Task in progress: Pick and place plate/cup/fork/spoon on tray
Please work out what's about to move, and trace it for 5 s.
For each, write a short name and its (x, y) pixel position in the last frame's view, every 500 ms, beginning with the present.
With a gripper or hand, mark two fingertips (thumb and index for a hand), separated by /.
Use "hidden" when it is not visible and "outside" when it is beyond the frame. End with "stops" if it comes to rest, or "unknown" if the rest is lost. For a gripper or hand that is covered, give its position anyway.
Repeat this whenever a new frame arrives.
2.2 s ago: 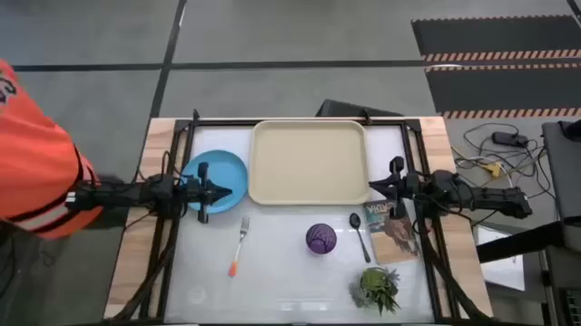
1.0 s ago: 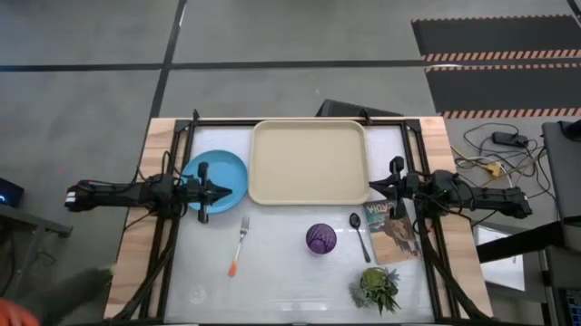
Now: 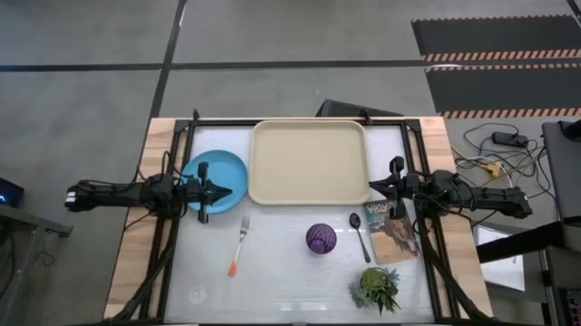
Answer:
blue plate: (215, 181) (215, 181) (215, 181) (215, 181) (215, 181) (215, 181) (214, 183) (213, 187) stops
robot's left gripper: (233, 194)/(233, 194) (233, 193)/(233, 193) (213, 173)/(213, 173) (218, 167)/(218, 167) (244, 187)/(244, 187) (228, 205)/(228, 205) (226, 203)/(230, 206) (229, 202)/(234, 207) (234, 205)/(239, 210) (228, 217)/(233, 222) (230, 216)/(231, 217)

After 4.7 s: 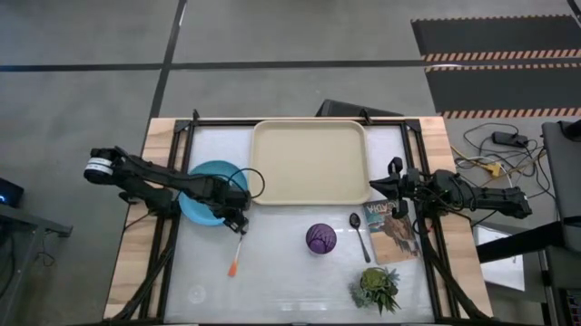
blue plate: (213, 193) (213, 189) (228, 168) (253, 153) (286, 149) (285, 152) stops
robot's left gripper: (227, 215)/(232, 220) (230, 215)/(231, 215) (236, 190)/(236, 190) (269, 176)/(269, 176) (288, 177)/(288, 177) (288, 178)/(288, 178) (287, 181)/(287, 181) (289, 184)/(289, 185) (287, 180)/(289, 184) (264, 177)/(265, 180) (262, 174)/(262, 174)

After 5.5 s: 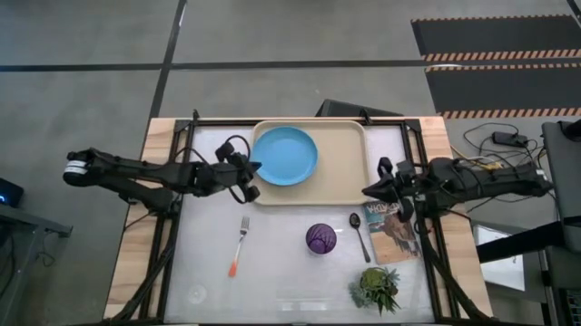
purple cup: (320, 239) (320, 239) (320, 239) (320, 239) (320, 239) (320, 239) (323, 218) (325, 197) (328, 176) (333, 138) (335, 128)
robot's right gripper: (360, 193)/(360, 193) (349, 223)/(349, 223) (337, 233)/(337, 233) (325, 248)/(325, 248) (324, 259)/(322, 247) (321, 258)/(320, 249) (319, 257)/(318, 255) (321, 248)/(321, 248) (326, 185)/(326, 184) (328, 132)/(328, 132) (331, 129)/(331, 128)

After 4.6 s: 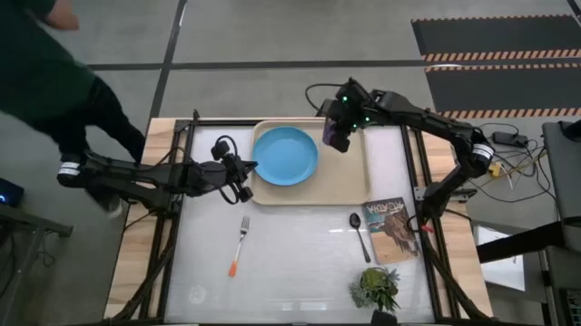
robot's right gripper: (330, 128)/(330, 128) (331, 129)/(331, 129) (332, 127)/(332, 127) (332, 128)/(332, 127) (330, 124)/(332, 119) (324, 139)/(326, 135) (319, 190)/(320, 185) (336, 226)/(340, 222) (350, 234)/(355, 231) (350, 243)/(355, 239) (352, 240)/(357, 237)

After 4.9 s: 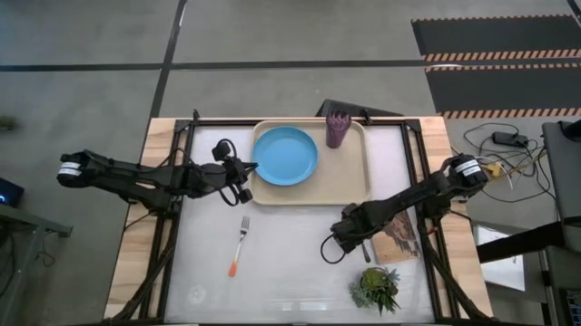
black spoon: (360, 236) (358, 237) (356, 237) (350, 230) (336, 211) (341, 197) (346, 183) (350, 171) stops
hand on the left: outside outside (15, 12)/(25, 16) outside (49, 13)/(58, 19) (42, 11)/(50, 16) (35, 10)/(43, 13) (29, 8)/(36, 10) outside outside outside
robot's right gripper: (353, 240)/(358, 236) (348, 241)/(353, 237) (347, 240)/(348, 240) (343, 233)/(343, 232) (329, 200)/(329, 200) (345, 174)/(345, 174) (347, 165)/(347, 165) (344, 167)/(345, 167) (343, 167)/(346, 167) (344, 166)/(350, 165) (338, 176)/(342, 174)

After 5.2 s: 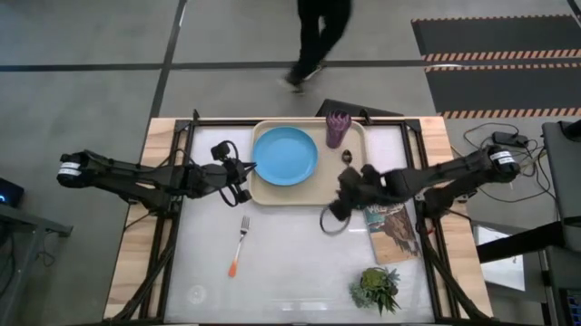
fork with orange handle: (240, 246) (240, 246) (240, 246) (240, 246) (240, 246) (240, 246) (240, 246) (240, 246) (240, 246) (245, 246) (253, 245)
hand on the left: outside outside outside outside outside outside outside (93, 72)/(101, 77) (50, 72)/(57, 77) outside outside
robot's left gripper: (255, 164)/(255, 164) (256, 163)/(256, 163) (257, 179)/(257, 179) (259, 196)/(259, 196) (268, 204)/(268, 204) (263, 224)/(263, 224) (244, 235)/(244, 235) (240, 237)/(243, 238) (235, 239)/(243, 242) (240, 242)/(240, 242) (252, 242)/(252, 242)
robot's right gripper: (336, 191)/(338, 188) (333, 203)/(334, 201) (348, 196)/(348, 194) (357, 193)/(357, 191) (365, 194)/(365, 191) (373, 191)/(373, 188) stops

